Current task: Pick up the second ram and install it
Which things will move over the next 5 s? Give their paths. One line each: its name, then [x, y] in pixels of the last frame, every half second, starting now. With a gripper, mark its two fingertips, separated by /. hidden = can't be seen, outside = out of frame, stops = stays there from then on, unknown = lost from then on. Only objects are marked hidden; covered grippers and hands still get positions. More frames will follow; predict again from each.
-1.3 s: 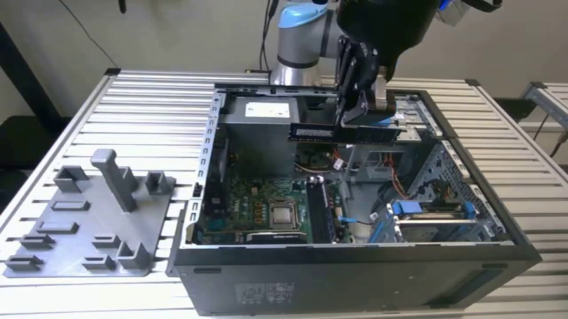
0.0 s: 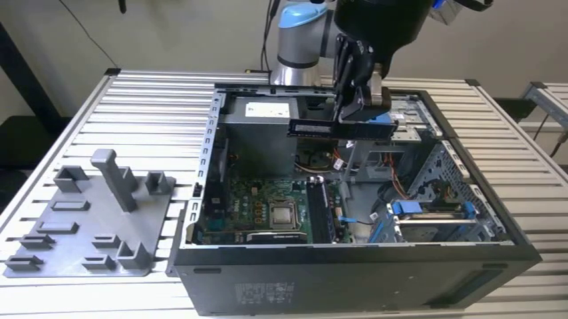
black RAM stick: [343, 130] [341, 129] [340, 128] [339, 127] [340, 128] [340, 128] [340, 128] [338, 123] [336, 117] stops
gripper: [337, 129]/[338, 131] [336, 128]/[336, 130] [334, 126]/[335, 129] [334, 125]/[335, 128] [334, 127]/[335, 129] [335, 128]/[335, 130] [334, 127]/[335, 129] [333, 122]/[333, 124] [331, 116]/[331, 118] [329, 110]/[329, 112] [328, 109]/[329, 111]

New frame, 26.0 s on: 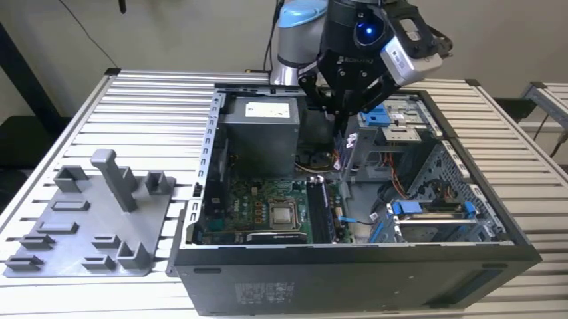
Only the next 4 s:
black RAM stick: [339, 141] [338, 144] [338, 146] [338, 148] [337, 149] [337, 152] [337, 154] stops
gripper: [338, 132]/[336, 132] [338, 136]/[335, 136] [337, 137]/[334, 137] [337, 138]/[334, 138] [336, 140]/[334, 140] [336, 144]/[333, 144] stops

